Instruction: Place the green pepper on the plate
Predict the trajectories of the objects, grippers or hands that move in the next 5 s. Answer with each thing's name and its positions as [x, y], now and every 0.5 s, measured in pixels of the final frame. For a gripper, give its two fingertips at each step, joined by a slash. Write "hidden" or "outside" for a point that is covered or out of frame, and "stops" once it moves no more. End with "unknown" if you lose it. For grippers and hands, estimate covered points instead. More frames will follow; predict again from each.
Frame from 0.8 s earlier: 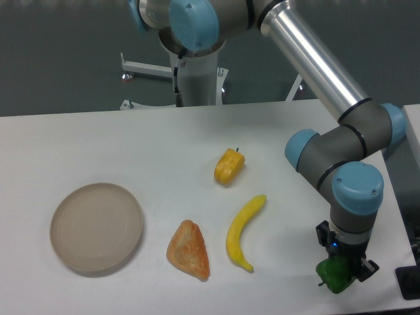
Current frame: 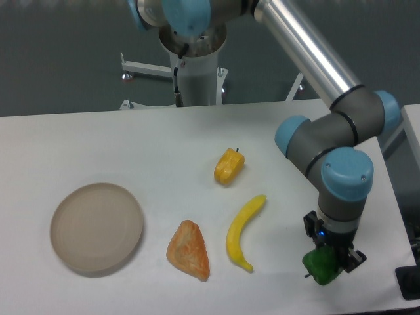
green pepper: [322, 265] [275, 249] [227, 232] [180, 216] [130, 214] [100, 220] [94, 222] stops
gripper: [336, 268]/[324, 256] [306, 249]/[293, 238] [247, 229]/[234, 220] [193, 214]/[180, 206] [140, 205]/[127, 198] [108, 218]/[94, 213] [104, 218]/[90, 214] [105, 221]/[90, 216] [106, 223]/[89, 217] [111, 223]/[80, 211] [144, 219]/[111, 204]

